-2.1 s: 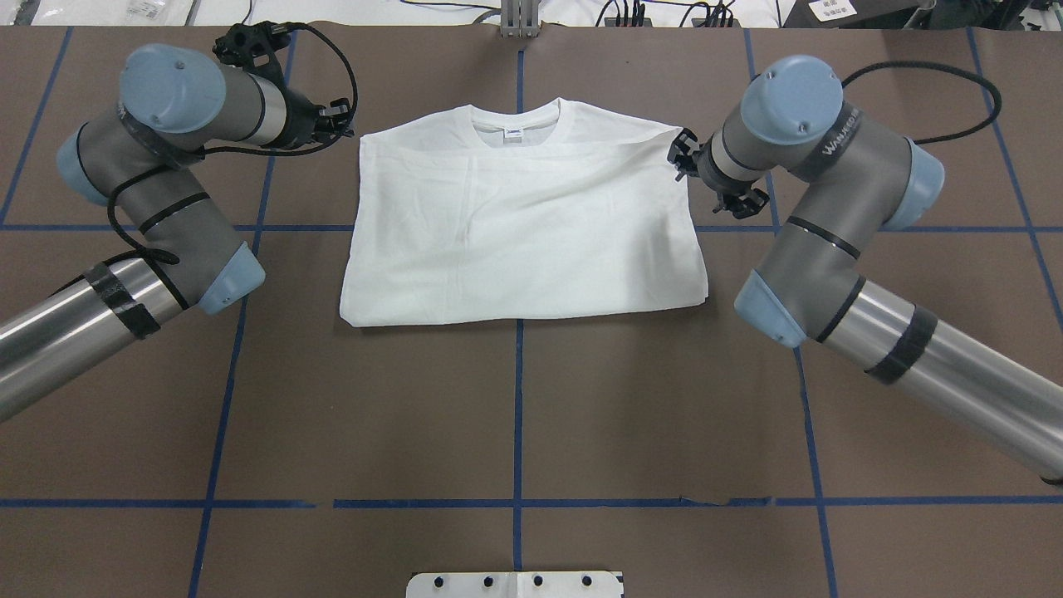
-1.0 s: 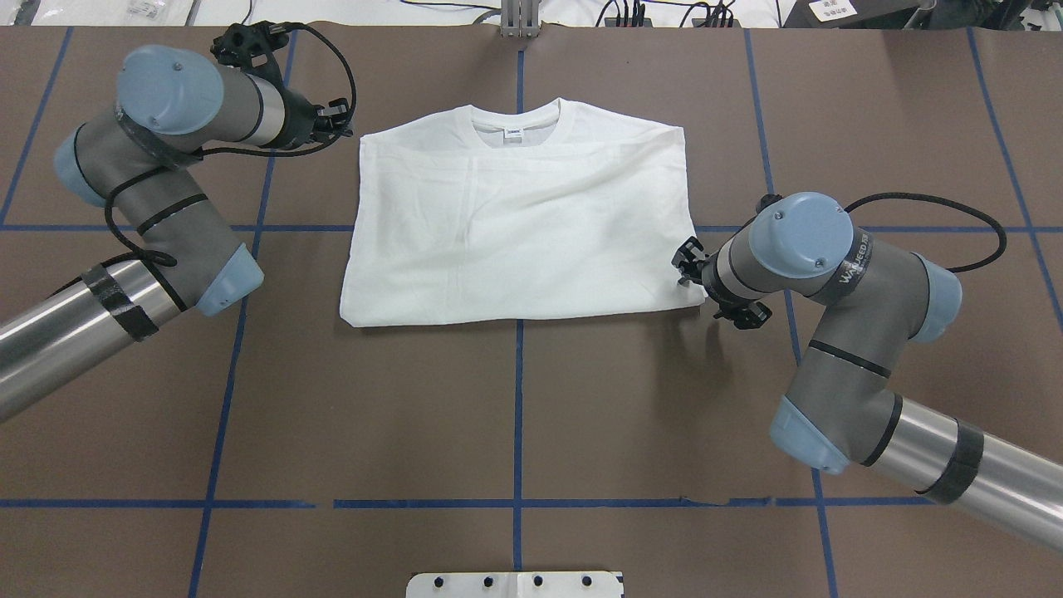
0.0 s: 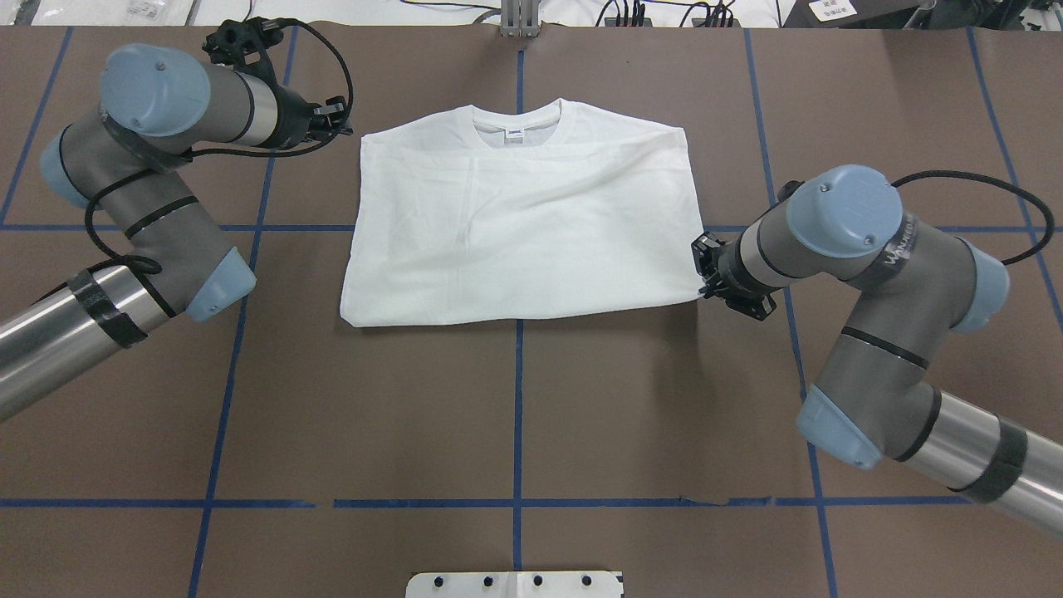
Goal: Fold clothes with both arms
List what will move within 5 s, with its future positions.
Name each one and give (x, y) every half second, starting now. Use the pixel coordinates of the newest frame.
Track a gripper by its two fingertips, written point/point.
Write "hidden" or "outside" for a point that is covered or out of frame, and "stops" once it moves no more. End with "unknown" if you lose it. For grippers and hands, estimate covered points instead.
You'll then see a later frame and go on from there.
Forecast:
white T-shirt: (523, 218) (590, 268) (647, 346) (661, 371) (665, 383) (669, 394) (669, 394) (651, 384) (605, 350) (557, 293) (528, 259)
robot's left gripper: (330, 136)/(352, 130) (357, 169)/(378, 159) (418, 253)/(439, 238) (427, 329)/(457, 308) (425, 372)/(459, 350) (426, 375)/(459, 355) (435, 369)/(460, 353) (442, 341)/(442, 341) (414, 217)/(414, 217) (422, 88)/(422, 88) (424, 66)/(438, 61)
robot's right gripper: (707, 292)/(708, 293) (782, 407)/(783, 408) (807, 563)/(811, 566) (776, 454)/(815, 487) (740, 265)/(791, 315) (741, 250)/(791, 298) (743, 250)/(793, 297) (742, 252)/(792, 299) (741, 252)/(791, 299) (726, 243)/(775, 289) (700, 236)/(749, 282)

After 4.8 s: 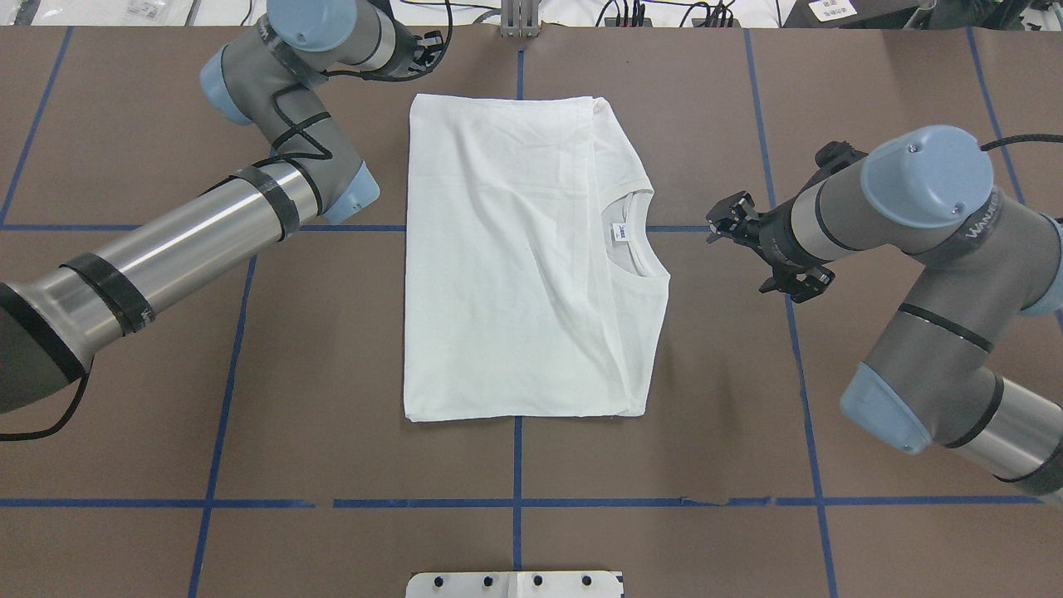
robot's left gripper: (425, 71)/(429, 70) (412, 75)/(439, 65) (395, 98)/(423, 88) (392, 100)/(421, 89) (392, 101)/(421, 89) (394, 101)/(423, 89) (395, 102)/(425, 89) (396, 103)/(426, 90) (396, 103)/(427, 90) (403, 131)/(434, 117) (436, 282)/(464, 262)
robot's right gripper: (714, 240)/(763, 285) (671, 251)/(721, 295) (612, 325)/(663, 364) (607, 363)/(658, 401) (608, 374)/(657, 413) (609, 379)/(657, 416) (612, 382)/(654, 415) (615, 385)/(654, 416) (627, 399)/(635, 405) stops

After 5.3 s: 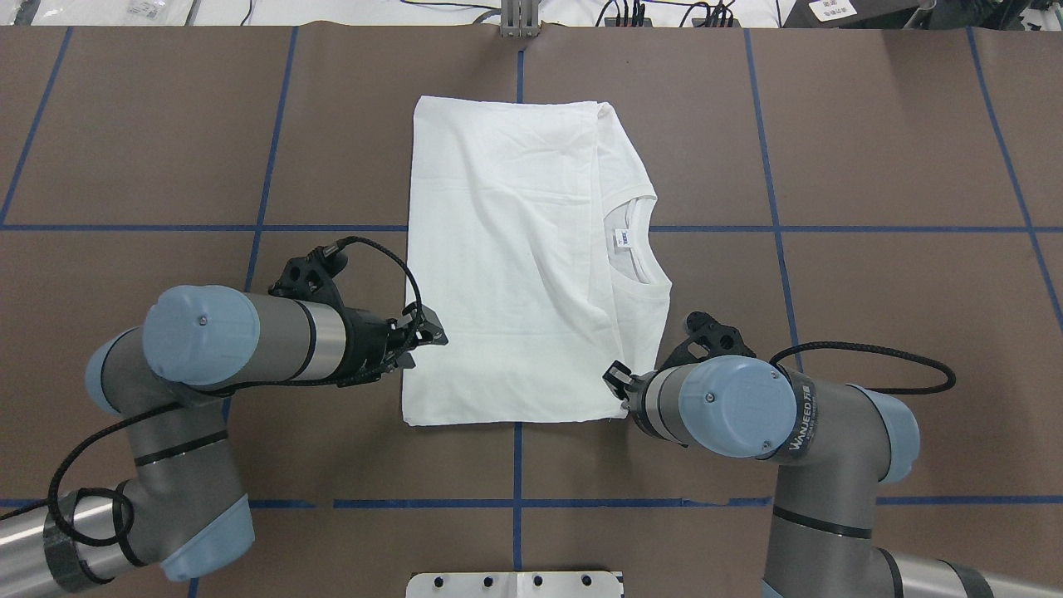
white T-shirt: (528, 264) (528, 264) (528, 264) (528, 264) (528, 264) (524, 284) (515, 337) (512, 304) (512, 275) (509, 265) (510, 261)
robot's left gripper: (416, 357)/(446, 336) (403, 407)/(434, 387) (401, 415)/(432, 396) (407, 429)/(432, 412) (423, 423)/(423, 422) (413, 447)/(414, 446) (407, 491)/(408, 490) (424, 344)/(425, 344) (398, 220)/(399, 219) (399, 192)/(400, 192) (344, 141)/(377, 129)
robot's right gripper: (630, 403)/(633, 405) (629, 403)/(632, 405) (629, 402)/(631, 404) (628, 402)/(630, 404) (628, 403)/(630, 405) (627, 414)/(630, 416) (630, 449)/(633, 452) (609, 331)/(611, 334) (601, 226)/(604, 229) (593, 190)/(597, 194) (647, 117)/(689, 137)

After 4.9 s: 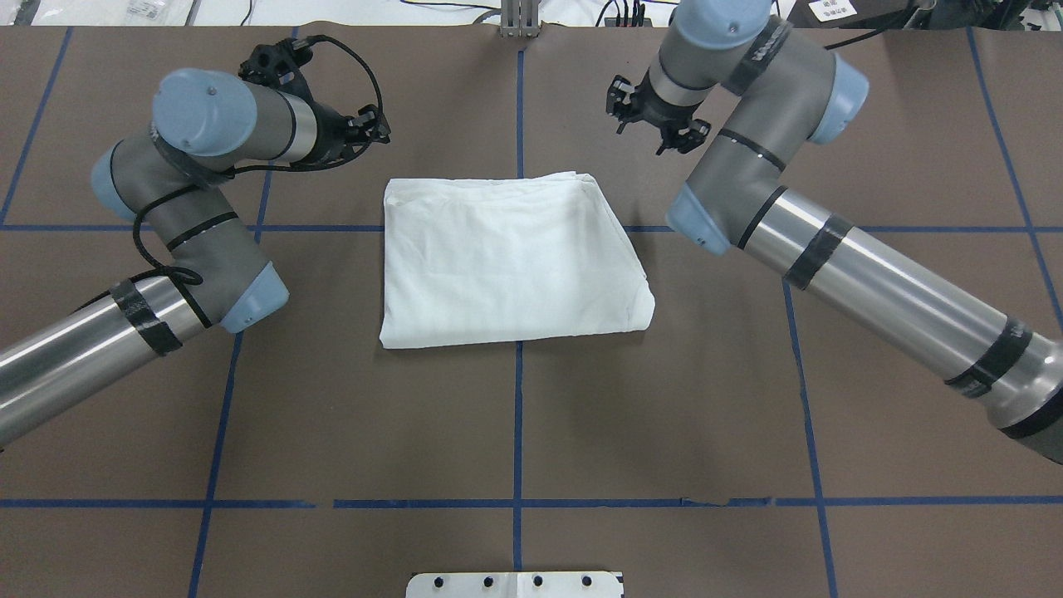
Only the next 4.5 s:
robot's left gripper: (354, 149)/(383, 137) (237, 122)/(288, 120) (61, 93)/(115, 118) outside outside outside outside outside outside outside
robot's right gripper: (632, 129)/(666, 147) (785, 103)/(842, 114) (961, 118)/(1022, 114) (1048, 138)/outside outside outside outside outside stops

